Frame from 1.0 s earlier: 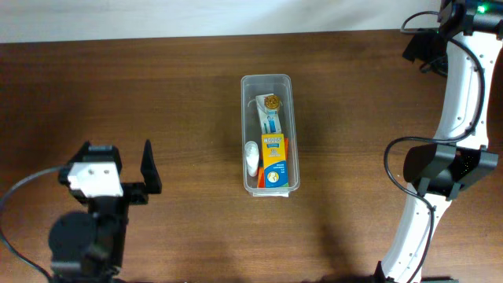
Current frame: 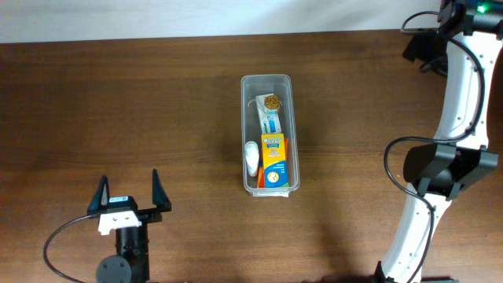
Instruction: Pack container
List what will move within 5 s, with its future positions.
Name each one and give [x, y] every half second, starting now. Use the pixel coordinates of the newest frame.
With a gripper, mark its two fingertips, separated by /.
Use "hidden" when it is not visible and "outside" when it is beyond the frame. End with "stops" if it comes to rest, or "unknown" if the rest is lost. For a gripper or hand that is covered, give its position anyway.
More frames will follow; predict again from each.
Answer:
robot's left gripper: [107, 176]/[153, 170] [116, 182]/[159, 177] stops
robot's right gripper: [415, 59]/[452, 78] [415, 59]/[452, 78] [415, 59]/[452, 78] [415, 59]/[452, 78] [415, 59]/[452, 78] [415, 59]/[452, 78] [459, 39]/outside [457, 79]/outside [420, 123]/[470, 138] [385, 148]/[432, 153] [373, 158]/[419, 159]

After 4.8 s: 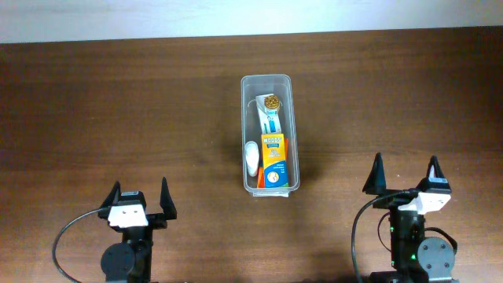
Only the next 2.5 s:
robot's right gripper: [379, 154]/[426, 157] [367, 162]/[413, 161] [359, 167]/[402, 165] [355, 172]/[397, 170] stops

